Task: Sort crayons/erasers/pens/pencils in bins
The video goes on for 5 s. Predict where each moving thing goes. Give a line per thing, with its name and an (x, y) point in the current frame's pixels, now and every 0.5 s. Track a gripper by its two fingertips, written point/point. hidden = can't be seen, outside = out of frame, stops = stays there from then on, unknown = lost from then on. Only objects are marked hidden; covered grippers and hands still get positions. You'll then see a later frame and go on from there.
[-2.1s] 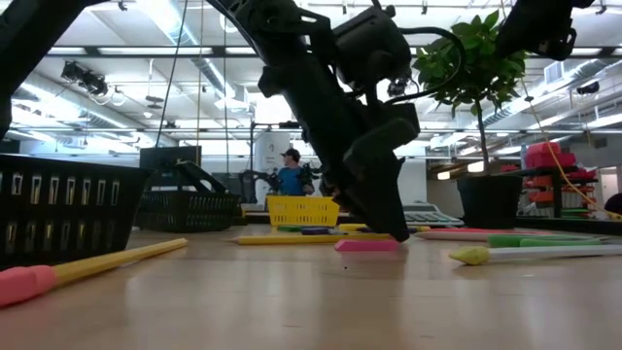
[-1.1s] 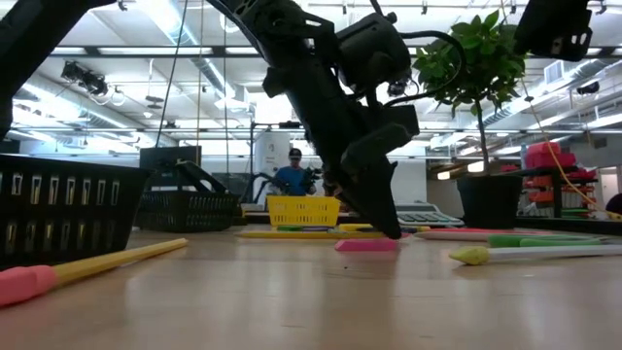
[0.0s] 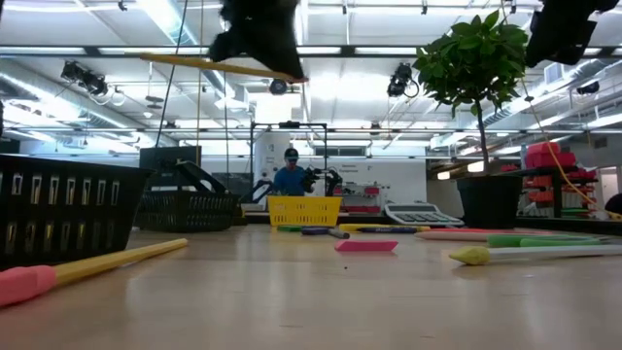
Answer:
yellow pencil with pink eraser cap: (224, 67) (159, 85) (132, 88) (140, 82) (95, 147) (88, 160) (81, 172) (76, 183) stops
robot's left gripper: (293, 79)/(297, 76) (258, 96)/(262, 92) (247, 100)/(251, 95) (255, 88)/(259, 83) (207, 145)/(209, 141) (189, 171)/(192, 166) (183, 179)/(197, 159) (220, 118)/(232, 95) (236, 95)/(244, 81) (240, 122)/(248, 112) (275, 137)/(281, 130)
robot's right gripper: (531, 56)/(529, 65) (544, 64)/(544, 73) (570, 53)/(568, 63) (588, 49)/(585, 60) (561, 55)/(559, 64) (560, 55)/(560, 64) (561, 57)/(560, 66) (514, 38)/(513, 48) (454, 48)/(455, 55) (413, 29)/(415, 37) (409, 55)/(412, 62)

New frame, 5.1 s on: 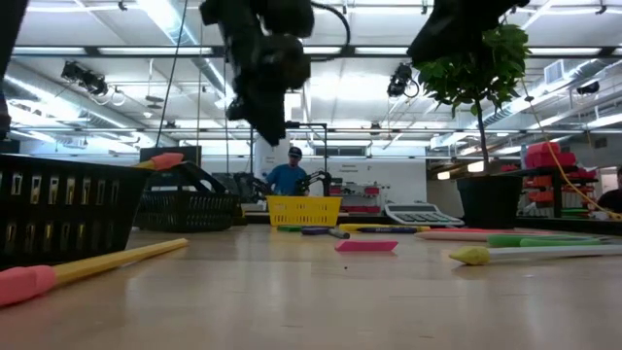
pale pink pen: (481, 236) (481, 236) (481, 236) (481, 236) (481, 236) (481, 236) (481, 236) (481, 236) (481, 236) (495, 238) (503, 239)
robot's left gripper: (276, 146)/(281, 139) (283, 127)/(290, 119) (279, 87)/(286, 78) (276, 83)/(283, 74) stops
robot's right gripper: (407, 57)/(411, 64) (427, 118)/(430, 124) (456, 190)/(451, 191) (481, 221)/(476, 222) (491, 236)/(486, 236) (477, 233)/(474, 233) (469, 226)/(468, 226) (450, 209)/(448, 211) (454, 222)/(449, 223) (482, 241)/(475, 240) (489, 246)/(481, 244)

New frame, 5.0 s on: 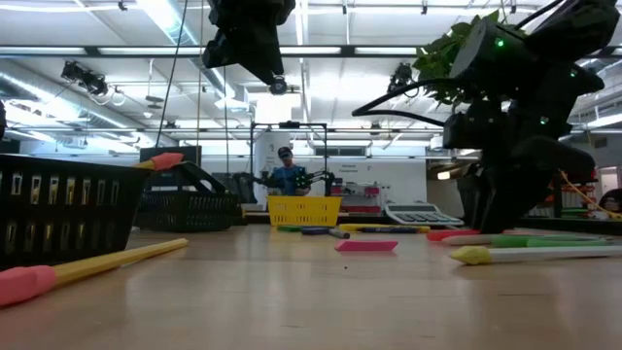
red pen: (485, 235) (456, 211) (383, 165) (323, 156) (311, 172) hidden hidden hidden hidden hidden hidden
pale pink pen: (503, 239) (489, 238) stops
robot's left gripper: (272, 84)/(280, 75) (272, 84)/(280, 75) (258, 54)/(265, 43) (255, 26)/(262, 15) (266, 10)/outside (268, 17)/(274, 4) (251, 29)/(255, 17) (237, 22)/(241, 11) (227, 20)/(231, 9) (216, 27)/(220, 17) (216, 27)/(220, 17)
robot's right gripper: (489, 246)/(481, 244) (482, 239)/(479, 239) (364, 148)/(364, 149) (305, 153)/(307, 153) (307, 183)/(308, 182) (300, 178)/(303, 177) (304, 154)/(311, 154) (352, 175)/(356, 179) (346, 205)/(350, 208) (356, 230)/(358, 231) (359, 232)/(361, 232)

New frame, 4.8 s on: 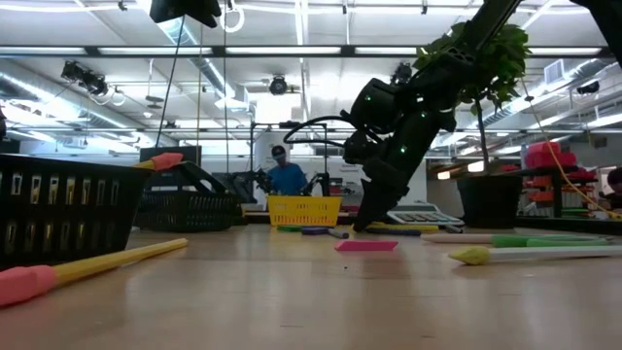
yellow pen: (394, 227) (398, 227) (355, 179) (321, 149) (312, 165) (315, 183) hidden hidden hidden hidden hidden
robot's left gripper: (216, 27)/(220, 17) (216, 27)/(219, 17) (218, 33)/(221, 25) (228, 29)/(230, 21) (226, 34)/(228, 27) (223, 35)/(226, 27) (224, 34)/(226, 26) (230, 26)/(230, 18) (227, 25)/(226, 16) (244, 18)/(247, 8) (245, 23)/(248, 14)
robot's right gripper: (357, 231)/(360, 231) (360, 231)/(361, 231) (298, 151)/(300, 151) (295, 117)/(297, 118) (291, 156)/(293, 157) (291, 164)/(295, 165) (294, 151)/(303, 156) (402, 169)/(416, 170) (452, 224)/(472, 223) (434, 233)/(453, 234) (433, 233)/(451, 234)

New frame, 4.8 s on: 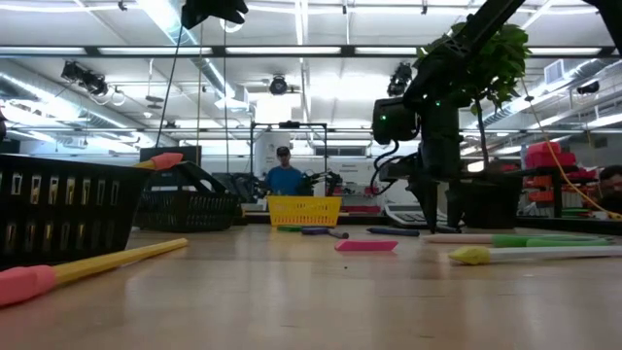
black pen: (448, 229) (447, 229) (435, 227) (370, 186) (325, 141) (316, 139) (309, 157) (305, 170) hidden hidden hidden
robot's left gripper: (244, 23)/(247, 13) (246, 26)/(249, 17) (252, 22)/(257, 13) outside outside outside outside outside outside outside outside
robot's right gripper: (433, 233)/(451, 234) (435, 233)/(447, 234) (440, 233)/(445, 233) (347, 184)/(350, 185) (320, 129)/(323, 130) (315, 133)/(317, 133) (299, 158)/(301, 158) (303, 173)/(305, 173) (307, 163)/(314, 162) (351, 122)/(360, 133) (450, 131)/(455, 149)

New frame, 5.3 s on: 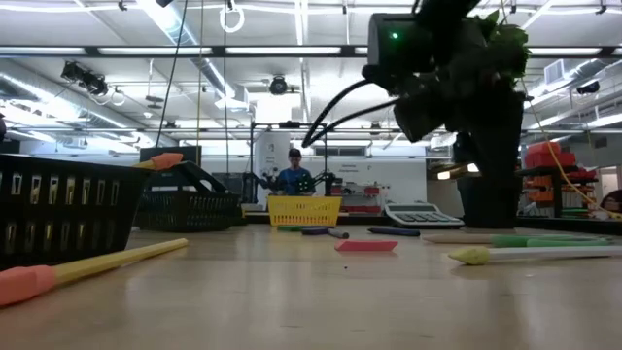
pale pink pen: (489, 238) (489, 238) (489, 238) (494, 239) (458, 233) (433, 232) (433, 232) (437, 232) (440, 232) (429, 230) (429, 232)
green pen: (546, 241) (546, 241) (553, 241) (560, 242) (570, 242) stops
green crayon: (569, 243) (569, 243) (584, 245) (591, 246) stops
robot's left gripper: outside outside (220, 0)/outside (220, 0)/outside outside outside outside outside (212, 7)/outside stops
robot's right gripper: (505, 184)/(503, 198) (503, 230)/(493, 233) (514, 256)/(498, 252) (506, 256)/(502, 255) (459, 227)/(458, 227) (405, 183)/(405, 183) (439, 225)/(434, 224) (461, 239)/(456, 239) (458, 235)/(457, 235) (430, 166)/(430, 167) (421, 186)/(421, 186)

